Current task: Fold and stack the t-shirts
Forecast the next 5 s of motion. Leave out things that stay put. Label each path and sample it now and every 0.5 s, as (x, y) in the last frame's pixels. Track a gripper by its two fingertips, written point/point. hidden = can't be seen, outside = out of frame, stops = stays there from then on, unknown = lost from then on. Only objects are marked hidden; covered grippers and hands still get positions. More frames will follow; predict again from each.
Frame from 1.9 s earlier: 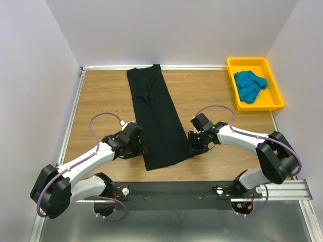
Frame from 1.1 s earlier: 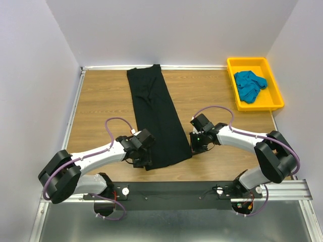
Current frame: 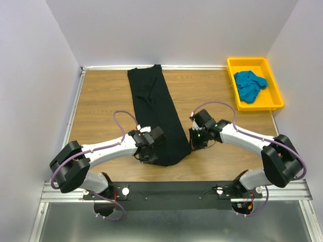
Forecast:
black t-shirt: (158, 117) (155, 107) (153, 98) (152, 96) stops
robot's left gripper: (151, 162)/(151, 162) (138, 122)/(138, 122) (135, 105)/(135, 105) (135, 101)/(135, 101) (134, 101)/(134, 101) (134, 100)/(135, 100) (128, 93)/(137, 90) (136, 104)/(139, 103) (137, 96)/(139, 96) (131, 84)/(137, 82) (135, 100)/(138, 99)
robot's right gripper: (189, 150)/(189, 150) (174, 111)/(174, 111) (169, 97)/(169, 97) (170, 94)/(170, 94) (168, 94)/(168, 94) (168, 92)/(168, 92) (165, 90)/(171, 88) (163, 93)/(167, 92) (161, 95)/(163, 95) (163, 85)/(166, 85) (166, 104)/(168, 103)

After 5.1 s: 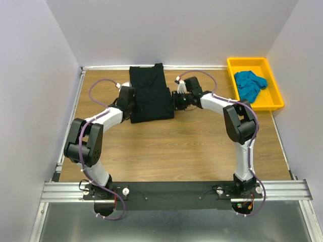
black t-shirt: (151, 94) (154, 107) (154, 111) (155, 111) (155, 111) (155, 111) (155, 110) (156, 109) stops
robot's left gripper: (137, 109)/(139, 109) (143, 133)/(144, 133) (144, 130)/(146, 129) (145, 140)/(145, 140) (146, 140)/(146, 140) (145, 122)/(145, 122) (140, 114)/(140, 114) (138, 111)/(138, 111) (125, 111)/(138, 108) (133, 140)/(142, 138) (135, 141)/(142, 140)
robot's right gripper: (167, 111)/(170, 111) (179, 126)/(181, 126) (163, 130)/(165, 130) (157, 139)/(159, 140) (178, 132)/(180, 133) (179, 115)/(181, 116) (166, 98)/(168, 100) (170, 101)/(172, 103) (173, 100)/(181, 102) (179, 133)/(189, 133) (179, 133)/(190, 133)

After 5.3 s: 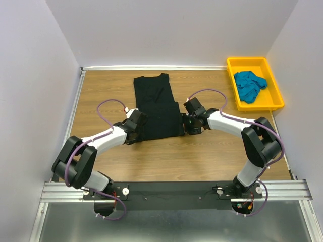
black t-shirt: (157, 108) (158, 107) (158, 107) (157, 108) (158, 114) (160, 127) (161, 136) (162, 131) (172, 137) (177, 140) (176, 128)
robot's left gripper: (136, 140)/(143, 139) (142, 137)/(142, 137) (142, 138)/(142, 138) (142, 140)/(142, 140) (142, 141)/(142, 141) (158, 171)/(158, 171) (155, 160)/(155, 160) (151, 146)/(151, 146) (158, 153)/(158, 153) (160, 163)/(160, 163) (157, 139)/(157, 139)
robot's right gripper: (179, 134)/(189, 134) (178, 133)/(189, 133) (177, 132)/(186, 132) (178, 133)/(184, 133) (180, 133)/(180, 133) (198, 156)/(198, 156) (194, 135)/(194, 135) (186, 122)/(186, 122) (204, 153)/(204, 153) (201, 158)/(201, 158) (194, 132)/(194, 132)

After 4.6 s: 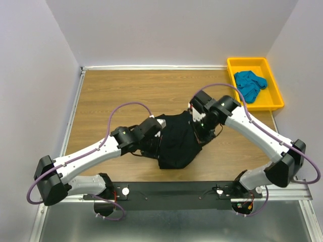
black t-shirt: (178, 140) (176, 126) (176, 117) (176, 111) (175, 108) (175, 104) (175, 100) (175, 100) (175, 101) (176, 117) (182, 131)
robot's left gripper: (160, 158)/(160, 158) (158, 136)/(158, 136) (161, 123)/(161, 123) (159, 116)/(159, 116) (154, 109)/(154, 109) (154, 98)/(154, 98) (149, 95)/(160, 95) (160, 73)/(162, 74) (161, 90)/(162, 90) (157, 118)/(158, 118) (181, 152)/(183, 151)
robot's right gripper: (196, 148)/(196, 148) (195, 129)/(195, 129) (197, 115)/(197, 115) (195, 106)/(195, 106) (196, 103)/(196, 103) (193, 99)/(193, 99) (190, 97)/(197, 98) (196, 96)/(205, 98) (197, 112)/(206, 114) (196, 116)/(205, 118) (194, 122)/(202, 122)

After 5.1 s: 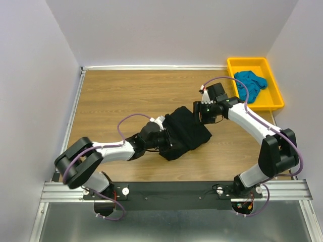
black t-shirt: (184, 133) (182, 134) (182, 135) (182, 135) (181, 135) (180, 137) (178, 138) (177, 140) (176, 141) (172, 143) (167, 145)
robot's left gripper: (181, 147)/(183, 146) (167, 132)/(167, 131) (166, 136)/(167, 136) (166, 138)/(167, 137) (166, 138)/(166, 138) (167, 139)/(168, 138) (167, 140)/(168, 140) (166, 141)/(167, 141) (163, 142)/(165, 141) (153, 138)/(156, 136) (141, 147)/(147, 142)
robot's right gripper: (191, 124)/(200, 123) (180, 128)/(189, 125) (174, 133)/(180, 130) (174, 136)/(181, 132) (177, 137)/(181, 135) (176, 130)/(176, 130) (170, 134)/(170, 134) (163, 140)/(163, 140) (164, 144)/(164, 144) (161, 143)/(161, 143) (151, 153)/(155, 151)

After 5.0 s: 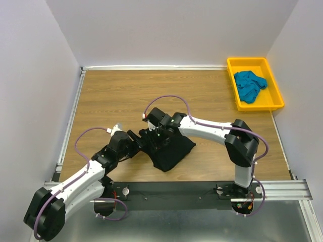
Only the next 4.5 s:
black t-shirt: (167, 145) (167, 144) (167, 144) (162, 142) (158, 139) (158, 139) (161, 137) (165, 130) (165, 124) (165, 123)
robot's left gripper: (141, 147)/(147, 142) (137, 147)/(144, 140) (142, 146)/(143, 146) (139, 138)/(139, 138) (132, 124)/(138, 121) (153, 138)/(153, 138) (152, 152)/(152, 152) (151, 118)/(151, 118) (146, 110)/(146, 110) (144, 118)/(144, 118)
robot's right gripper: (151, 153)/(155, 151) (155, 143)/(161, 140) (177, 134)/(184, 133) (181, 133)/(188, 132) (175, 135)/(180, 135) (169, 135)/(172, 136) (174, 153)/(175, 154) (168, 145)/(169, 146) (156, 123)/(158, 123) (158, 140)/(160, 141)

